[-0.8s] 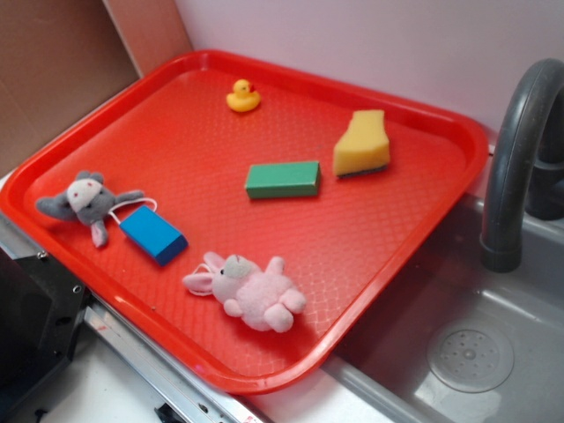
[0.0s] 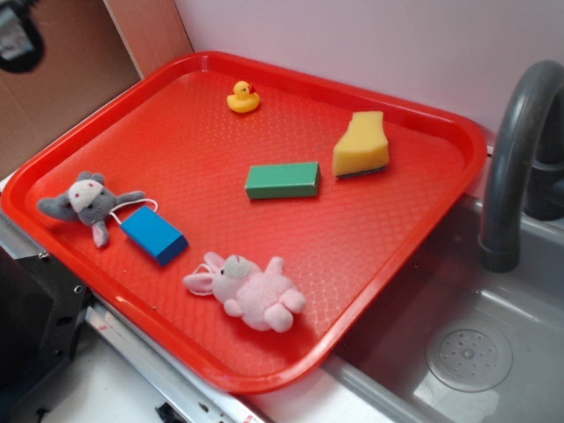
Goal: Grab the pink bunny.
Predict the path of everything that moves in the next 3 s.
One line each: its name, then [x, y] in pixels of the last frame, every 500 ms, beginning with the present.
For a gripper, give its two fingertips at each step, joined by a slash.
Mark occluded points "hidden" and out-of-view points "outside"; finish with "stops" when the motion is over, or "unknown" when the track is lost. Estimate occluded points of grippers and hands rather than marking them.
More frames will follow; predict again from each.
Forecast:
pink plush bunny: [250, 293] [250, 293] [250, 293] [253, 291] [219, 261] [168, 202] [123, 115]
black robot gripper: outside [113, 203]/[181, 110] [172, 267]/[253, 181] [227, 319]/[287, 258] [210, 295]/[243, 246] [174, 237]/[186, 192] [144, 154]/[148, 106]

